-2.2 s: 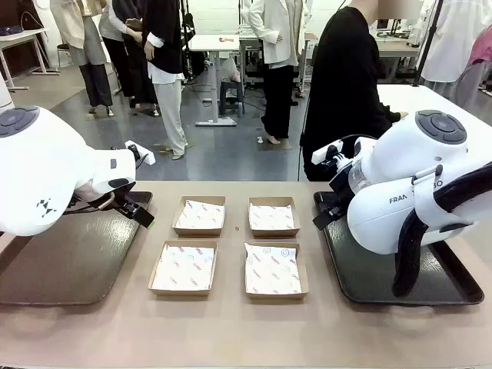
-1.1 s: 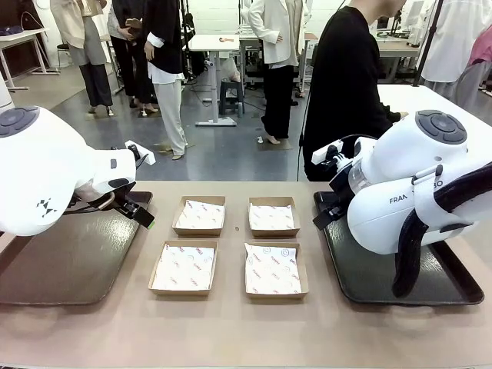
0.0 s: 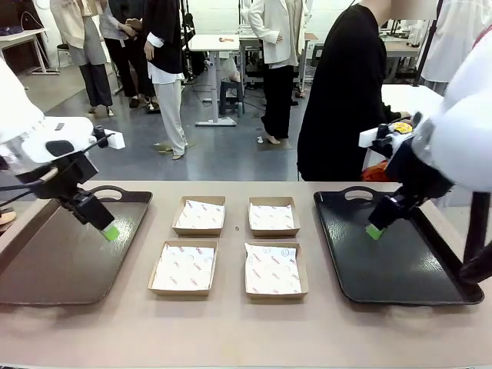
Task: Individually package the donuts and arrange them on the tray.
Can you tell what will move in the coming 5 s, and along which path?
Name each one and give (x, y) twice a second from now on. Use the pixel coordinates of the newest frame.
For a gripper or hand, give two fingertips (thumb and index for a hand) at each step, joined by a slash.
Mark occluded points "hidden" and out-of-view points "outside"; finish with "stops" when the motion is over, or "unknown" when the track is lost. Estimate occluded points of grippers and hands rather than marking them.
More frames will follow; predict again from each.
small black serving tray: (415, 135) (413, 130) (410, 125) (394, 117) (366, 118) (318, 122) (264, 123) (236, 130) (236, 138) (232, 147) (230, 149)
purple sprinkled donut: hidden hidden (392, 125) (378, 114) (344, 111) (295, 111) (246, 112) (222, 117) (222, 124) (217, 132) (214, 135)
yellow frosted donut: (401, 129) (398, 124) (396, 118) (377, 106) (356, 107) (320, 111) (276, 114) (255, 120) (258, 127) (255, 135) (253, 138)
chocolate frosted donut: hidden hidden (408, 125) (404, 117) (368, 118) (309, 121) (249, 122) (216, 129) (214, 136) (210, 146) (208, 149)
red frosted donut: hidden hidden (424, 117) (406, 108) (381, 112) (335, 119) (281, 123) (252, 131) (253, 139) (252, 149) (251, 152)
hand on the left: outside outside (440, 135)/(440, 141) (407, 125)/(405, 132) (351, 124)/(347, 129) (283, 122)/(278, 126) (221, 119)/(216, 122) (190, 125)/(183, 126) (185, 132)/(178, 135) (178, 142)/(171, 145) (175, 145)/(168, 148)
hand on the right: (407, 118)/(411, 117) (405, 114)/(410, 114) (402, 111)/(408, 111) (392, 103)/(396, 102) (383, 106)/(388, 108) (351, 116)/(357, 118) (306, 124)/(312, 126) (283, 132)/(289, 136) (289, 139)/(295, 145) (290, 149)/(296, 153) (288, 152)/(295, 156)
robot's left gripper: (117, 236)/(94, 220) (108, 239)/(84, 223) (113, 202)/(103, 212) (62, 176)/(71, 214) (34, 188)/(41, 227) (30, 198)/(34, 236) stops
robot's right gripper: (401, 216)/(373, 234) (409, 218)/(381, 235) (408, 225)/(392, 217) (444, 225)/(454, 187) (471, 250)/(476, 210) stops

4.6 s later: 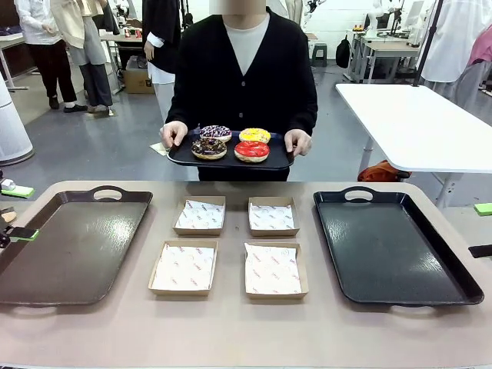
small black serving tray: (231, 148) (230, 150) (229, 151) (233, 147) (239, 142) (242, 139) stops
purple sprinkled donut: (215, 134) (213, 135) (211, 136) (216, 133) (222, 128) (224, 125) stops
yellow frosted donut: (254, 137) (253, 138) (251, 139) (254, 136) (260, 130) (261, 127) stops
chocolate frosted donut: (209, 148) (208, 150) (207, 151) (211, 147) (218, 141) (221, 138) stops
red frosted donut: (251, 151) (250, 153) (249, 154) (253, 150) (259, 144) stops
hand on the left: (177, 144)/(170, 147) (175, 145)/(168, 148) (173, 146)/(166, 149) (179, 143)/(172, 146) (186, 137)/(179, 140) (189, 134)/(182, 137) (190, 134)/(183, 137) stops
hand on the right: (290, 151)/(296, 155) (288, 152)/(294, 156) (286, 153)/(293, 157) (289, 149)/(296, 153) (293, 143)/(300, 148) stops
robot's left gripper: (30, 198)/(34, 236) (30, 198)/(34, 236) (30, 198)/(34, 236) (30, 198)/(34, 236) (48, 192)/(47, 228) (143, 156)/(115, 176) (180, 166)/(146, 170) (193, 200)/(161, 201) (195, 209)/(164, 210) stops

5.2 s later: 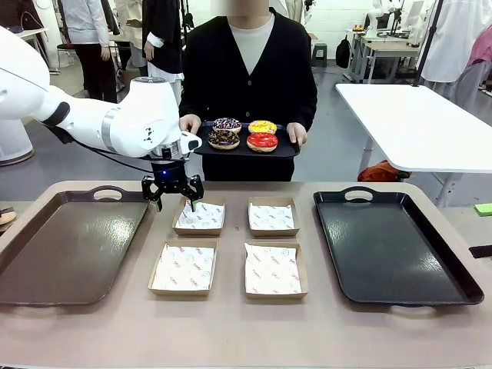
paper-lined cardboard box: (200, 216) (200, 216) (200, 216) (199, 217) (198, 218) (196, 193) (188, 171) stops
purple sprinkled donut: (227, 126) (227, 126) (227, 126) (227, 126) (228, 126) (228, 127) (228, 128) (228, 129) (227, 128) (218, 112) (211, 142)
hand on the left: (193, 134)/(186, 137) (192, 135)/(186, 136) (193, 135)/(187, 136) (193, 135)/(187, 136) (193, 135)/(187, 136) (193, 136)/(187, 138) (201, 131)/(194, 135) (233, 114)/(226, 123) (239, 126)/(231, 132) (231, 108)/(221, 110) (228, 138)/(217, 141)
robot's left gripper: (193, 210)/(162, 210) (192, 214)/(166, 213) (185, 215)/(178, 215) (183, 214)/(178, 214) (180, 213)/(180, 213) (176, 192)/(176, 192) (164, 163)/(164, 163) stops

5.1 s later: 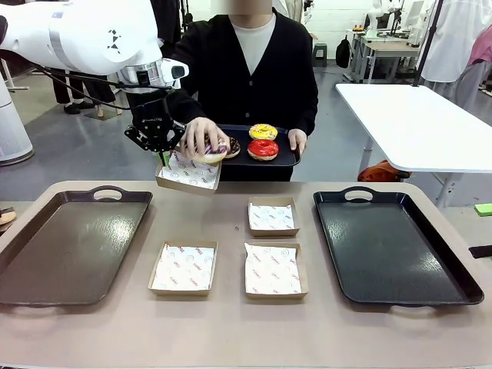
paper-lined cardboard box: (189, 171) (189, 173) (189, 173) (188, 173) (170, 175) (110, 191) (80, 203) (80, 206) (81, 207) (78, 212) (72, 224)
purple sprinkled donut: (209, 150) (196, 168) (194, 171) (192, 171) (176, 173) (121, 189) (91, 201) (89, 204) (91, 204) (88, 210) (82, 223)
yellow frosted donut: (263, 132) (265, 134) (262, 135) (256, 139) (256, 139) (259, 136) (263, 135) (267, 134) (267, 133) (262, 133) (259, 131)
hand on the left: (228, 147)/(216, 150) (220, 164)/(206, 171) (214, 130)/(208, 132) (186, 146)/(180, 148) (184, 146)/(178, 148) (188, 143)/(183, 146) (193, 140)/(188, 144) (197, 139)/(193, 143) (197, 138)/(192, 144) (192, 138)/(188, 143) (190, 136)/(185, 141)
robot's left gripper: (165, 163)/(165, 163) (165, 163)/(165, 163) (165, 163)/(165, 163) (165, 163)/(165, 163) (147, 159)/(147, 159) (81, 174)/(81, 174) (54, 196)/(54, 196) (58, 199)/(58, 199) (57, 200)/(57, 200) (56, 203)/(56, 203) (49, 218)/(49, 218)
robot's right gripper: (475, 252)/(478, 212) (475, 252)/(478, 212) (475, 252)/(478, 212) (475, 252)/(478, 212) (429, 234)/(415, 198) (378, 195)/(349, 169) (342, 189)/(310, 177) (323, 207)/(292, 200) (325, 202)/(293, 195) (324, 202)/(293, 197) (321, 198)/(288, 198)

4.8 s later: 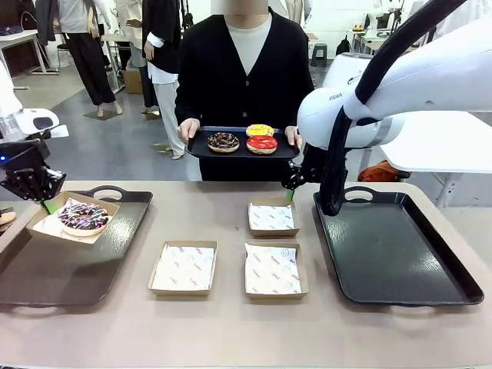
paper-lined cardboard box: (73, 221) (74, 225) (88, 213) (102, 206) (109, 205) (114, 205) (114, 206) (113, 209) (111, 212) stops
paper-lined cardboard box: (273, 217) (273, 217) (273, 217) (273, 217) (273, 217) (273, 217) (273, 217) (273, 217) (274, 218) (274, 218) (275, 203)
purple sprinkled donut: (83, 219) (83, 223) (97, 211) (110, 205) (117, 204) (121, 204) (121, 205) (119, 208) (118, 210) stops
robot's left gripper: (52, 212)/(52, 212) (53, 218)/(53, 218) (69, 205)/(69, 205) (82, 199)/(82, 199) (89, 199)/(88, 199) (95, 199)/(95, 199) (94, 199)/(94, 199) (99, 199)/(87, 200) (102, 199)/(87, 200) (108, 196)/(80, 197) (111, 189)/(83, 197)
robot's right gripper: (323, 200)/(290, 199) (314, 203)/(282, 202) (312, 212)/(281, 211) (312, 210)/(280, 209) (310, 213)/(280, 212) (310, 214)/(280, 213) (310, 215)/(280, 214) (298, 218)/(290, 218) (295, 219)/(294, 219) (295, 219)/(295, 219) (294, 208)/(294, 208)

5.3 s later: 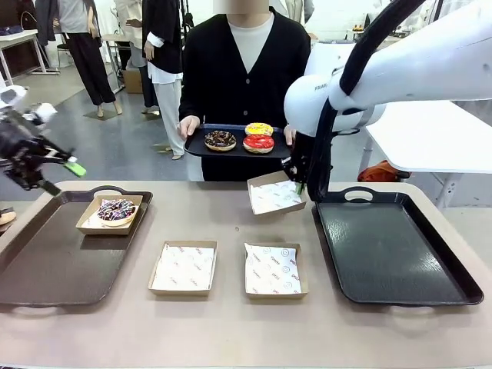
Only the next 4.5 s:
paper-lined cardboard box: (276, 194) (276, 181) (277, 168) stops
small black serving tray: (241, 141) (241, 141) (241, 140) (240, 141) (240, 143) (241, 145) (244, 147) (247, 150) (244, 148) (238, 149)
yellow frosted donut: (259, 131) (259, 129) (258, 128) (257, 128) (257, 128) (255, 129) (252, 131) (274, 171) stops
chocolate frosted donut: (220, 141) (220, 140) (220, 140) (220, 142) (220, 144) (221, 146) (224, 148) (228, 152) (225, 150) (218, 150)
red frosted donut: (258, 144) (258, 143) (258, 141) (258, 143) (258, 145) (260, 147) (263, 148) (266, 151) (263, 149) (256, 149)
hand on the left: (189, 135)/(184, 138) (191, 125)/(186, 132) (193, 115)/(187, 125) (223, 120)/(218, 128) (254, 125)/(249, 131) (264, 131)/(267, 133) (244, 136)/(263, 136) (265, 180)/(281, 179) (239, 156)/(243, 160) (195, 142)/(189, 148)
robot's left gripper: (78, 176)/(57, 195) outside outside outside stops
robot's right gripper: (300, 191)/(300, 191) (304, 176)/(303, 176) (302, 166)/(301, 166) stops

